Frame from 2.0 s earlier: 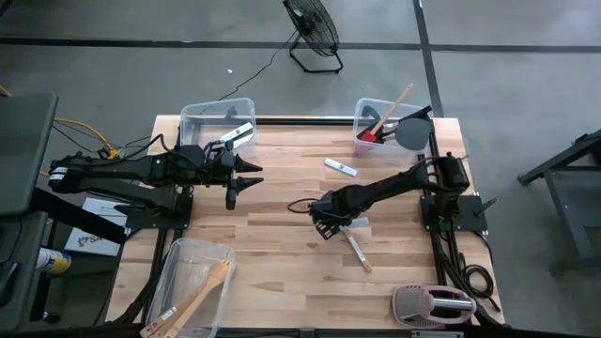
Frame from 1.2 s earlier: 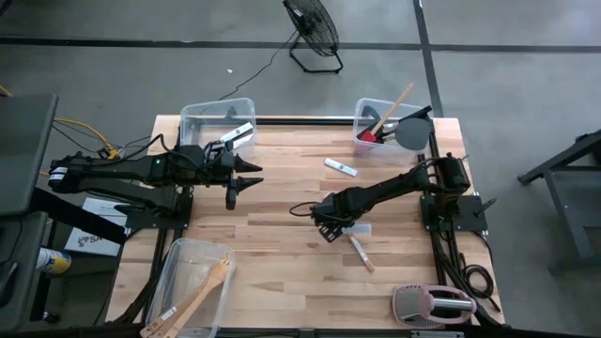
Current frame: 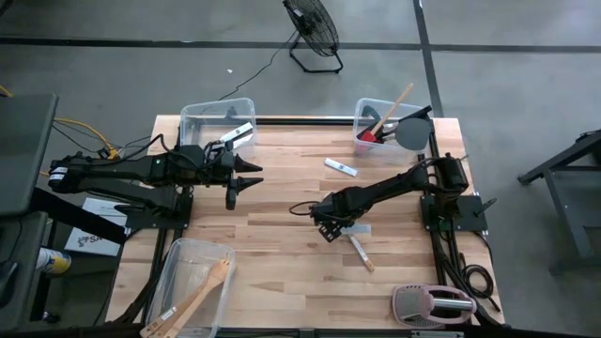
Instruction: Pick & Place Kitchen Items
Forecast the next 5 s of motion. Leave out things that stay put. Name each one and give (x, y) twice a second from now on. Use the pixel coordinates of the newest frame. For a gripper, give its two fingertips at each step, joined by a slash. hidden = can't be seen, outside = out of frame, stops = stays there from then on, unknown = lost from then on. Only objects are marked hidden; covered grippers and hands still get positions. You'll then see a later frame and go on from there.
wooden slotted spoon: (350, 238) (350, 238) (350, 238) (350, 238) (349, 238) (351, 236) (348, 232) (344, 223) (340, 213) (333, 195) (324, 174)
pale blue flat strip: (354, 229) (354, 229) (354, 229) (354, 229) (354, 229) (353, 234) (349, 233) (345, 225) (345, 214) (340, 202) (333, 188)
robot's right gripper: (337, 231)/(350, 220) (338, 231)/(350, 220) (338, 231)/(349, 221) (338, 230)/(347, 222) (337, 228)/(345, 222) (338, 227)/(343, 223) (338, 226)/(341, 223) (332, 218)/(335, 215) (331, 211)/(334, 208) (326, 188)/(329, 184) (323, 174)/(325, 170)

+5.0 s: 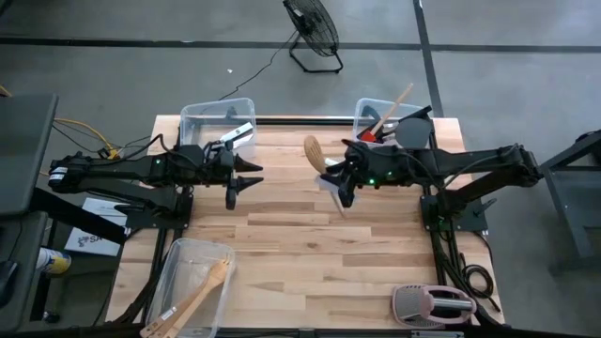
wooden slotted spoon: (325, 174) (318, 173) (313, 165) (309, 160) (302, 160) (298, 158) stops
pale blue flat strip: (333, 189) (326, 185) (322, 179) (317, 173) (310, 175) (306, 174) (304, 172) (304, 169) (304, 169) (304, 170) (303, 174)
robot's left gripper: (263, 168)/(264, 178) (264, 165)/(265, 174) (274, 163)/(274, 171) (294, 166)/(291, 184) (306, 164)/(305, 184) (306, 164)/(306, 182) (306, 165)/(306, 183) (306, 173)/(306, 178) stops
robot's right gripper: (323, 175)/(325, 171) (316, 173)/(318, 169) (313, 165)/(313, 160) (309, 159)/(309, 154) (301, 161)/(301, 156) (299, 159)/(299, 154) (298, 158)/(298, 153) (297, 155)/(298, 150) (297, 156)/(297, 151) (297, 157)/(297, 151) (297, 161)/(297, 155)

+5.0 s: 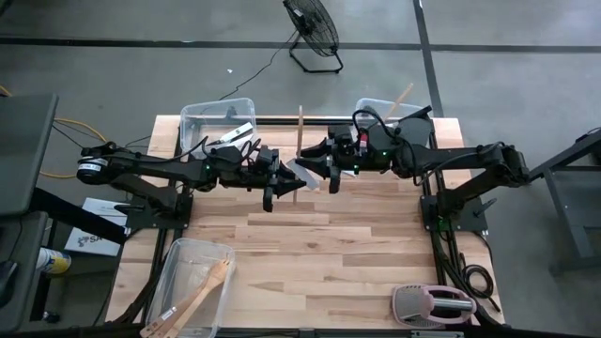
wooden slotted spoon: (298, 155) (297, 154) (285, 160) (270, 168) (256, 176) (251, 179) (246, 179) (239, 177) (238, 184) (244, 185) (247, 190)
pale blue flat strip: (303, 175) (310, 185) (313, 190) (316, 195) (320, 199) stops
robot's left gripper: (306, 175)/(306, 179) (304, 177)/(304, 181) (288, 172)/(289, 176) (267, 182)/(268, 184) (255, 203)/(256, 205) (250, 202)/(251, 205) (245, 204)/(246, 206) (239, 200)/(239, 203) (236, 207)/(237, 209) (239, 207)/(240, 210) (242, 212)/(245, 214)
robot's right gripper: (297, 162)/(297, 156) (300, 173)/(301, 168) (313, 182)/(314, 177) (315, 184)/(317, 179) (325, 184)/(327, 178) (352, 187)/(353, 183) (376, 184)/(374, 179) (379, 191)/(376, 187) (376, 186)/(375, 182) (374, 199)/(372, 194) (372, 208)/(370, 203)

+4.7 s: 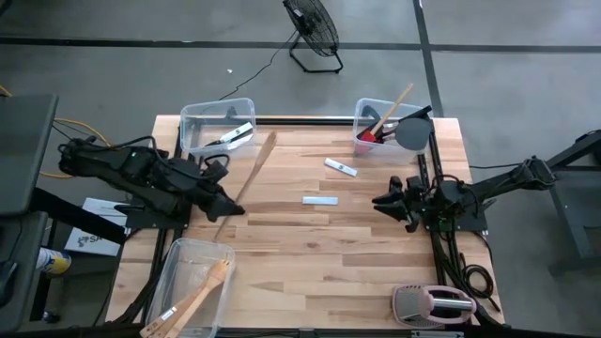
wooden slotted spoon: (246, 185) (243, 194) (219, 229) (203, 259) (198, 276) (193, 293) (193, 297) (195, 298) (198, 300) stops
robot's left gripper: (243, 208)/(244, 211) (235, 215)/(238, 217) (214, 244)/(219, 247) (162, 292)/(168, 295) (150, 315)/(156, 319) (164, 322)/(170, 325) (177, 318)/(182, 321) (177, 315)/(181, 318) (174, 308)/(182, 314) (202, 289)/(210, 294) (248, 214)/(252, 222)

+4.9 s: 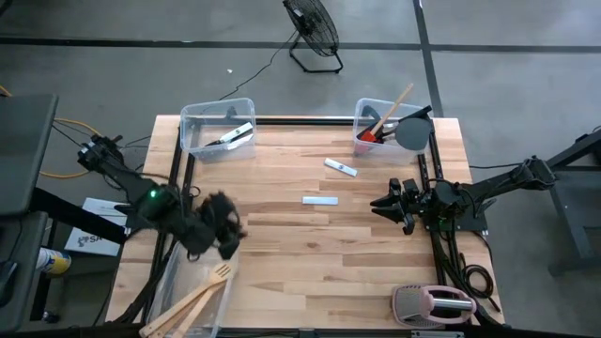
robot's left gripper: (242, 230)/(247, 237) (274, 182)/(277, 190) (268, 166)/(270, 175) (240, 171)/(241, 179) (231, 180)/(230, 189) (233, 182)/(232, 191) (237, 181)/(237, 190) (239, 189)/(239, 198) (239, 196)/(237, 205) stops

